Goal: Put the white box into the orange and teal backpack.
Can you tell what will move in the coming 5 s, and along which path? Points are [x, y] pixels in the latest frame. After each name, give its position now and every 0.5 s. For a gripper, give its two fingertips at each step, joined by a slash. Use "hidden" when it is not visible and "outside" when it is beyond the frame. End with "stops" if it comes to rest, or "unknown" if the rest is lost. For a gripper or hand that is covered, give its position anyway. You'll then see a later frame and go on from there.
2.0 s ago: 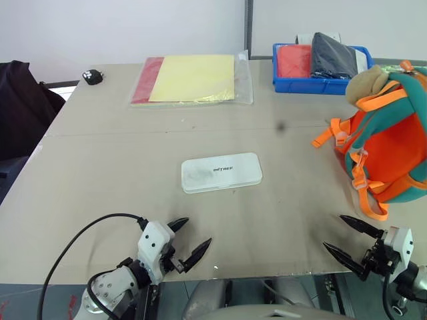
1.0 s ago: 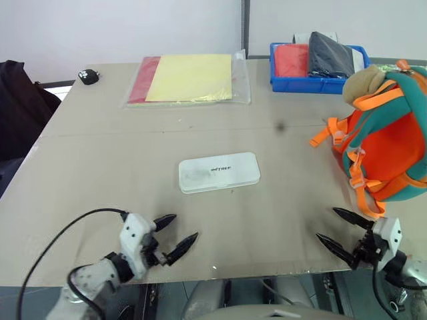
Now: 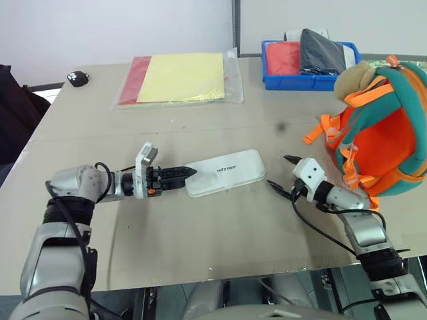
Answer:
white box: [225, 173] [232, 171] [217, 173] [214, 173] [208, 161] [192, 141] [187, 141] [167, 142] [171, 105] [202, 107] [233, 116]
orange and teal backpack: [389, 133] [389, 133] [389, 133] [389, 133] [389, 133] [386, 128] [378, 115] [288, 122] [283, 116] [285, 115] [290, 116]
tan plush zipper charm: [360, 83] [360, 83] [360, 83] [360, 83] [360, 83] [354, 81] [356, 65] [232, 117] [275, 124] [277, 120] [283, 119]
left gripper: [189, 176]/[197, 171] [195, 175]/[203, 169] [197, 173]/[204, 169] [200, 178]/[207, 175] [195, 168]/[200, 165] [183, 150]/[187, 147] [179, 151]/[183, 148] [161, 151]/[165, 147] [162, 121]/[166, 118] [189, 120]/[194, 120] [215, 123]/[218, 128]
right gripper: [283, 157]/[266, 179] [272, 154]/[254, 179] [273, 145]/[256, 165] [271, 151]/[254, 171] [300, 149]/[274, 163] [357, 109]/[337, 107] [348, 92]/[339, 89] [272, 152]/[268, 149] [289, 134]/[286, 131] [286, 131]/[284, 128] [286, 131]/[284, 128]

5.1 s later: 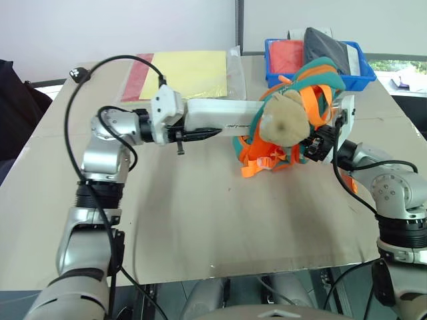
white box: [239, 118] [236, 115] [218, 111] [213, 107] [222, 101] [230, 95] hidden hidden hidden hidden hidden
orange and teal backpack: [291, 117] [291, 119] [289, 122] [290, 124] [290, 125] [293, 120] [296, 119] [295, 120] [293, 121] [291, 121] [282, 121]
tan plush zipper charm: [284, 119] [270, 111] [262, 112] [275, 128] [281, 135] [268, 118] [270, 115] [265, 119] [262, 121] [263, 110] [205, 112]
left gripper: [220, 123]/[223, 130] [217, 120]/[221, 124] [199, 117]/[204, 116] [193, 114]/[198, 112] [200, 109]/[204, 109] [230, 105]/[234, 109] [280, 112]/[283, 117] [255, 102]/[262, 111] [238, 94]/[249, 106] [256, 99]/[266, 104] [211, 108]/[215, 108]
right gripper: [286, 131]/[284, 128] [279, 134]/[276, 131] [272, 137]/[270, 135] [278, 140]/[276, 137] [282, 141]/[279, 138] [280, 137]/[277, 135] [278, 137]/[275, 135] [276, 139]/[274, 137] [275, 140]/[272, 137] [271, 137]/[268, 135] [270, 139]/[267, 137]

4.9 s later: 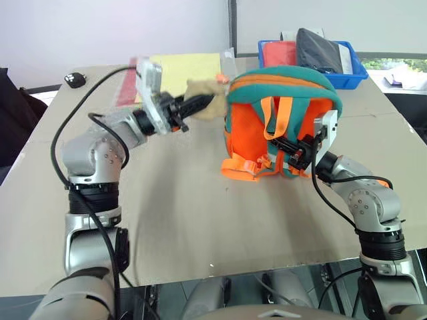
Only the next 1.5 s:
orange and teal backpack: [282, 121] [282, 122] [291, 122] [290, 123]
tan plush zipper charm: [206, 100] [209, 150] [224, 155] [222, 157]
left gripper: [211, 96]/[216, 95] [214, 147]/[218, 150] [225, 154]/[231, 160] [203, 153]/[218, 167]

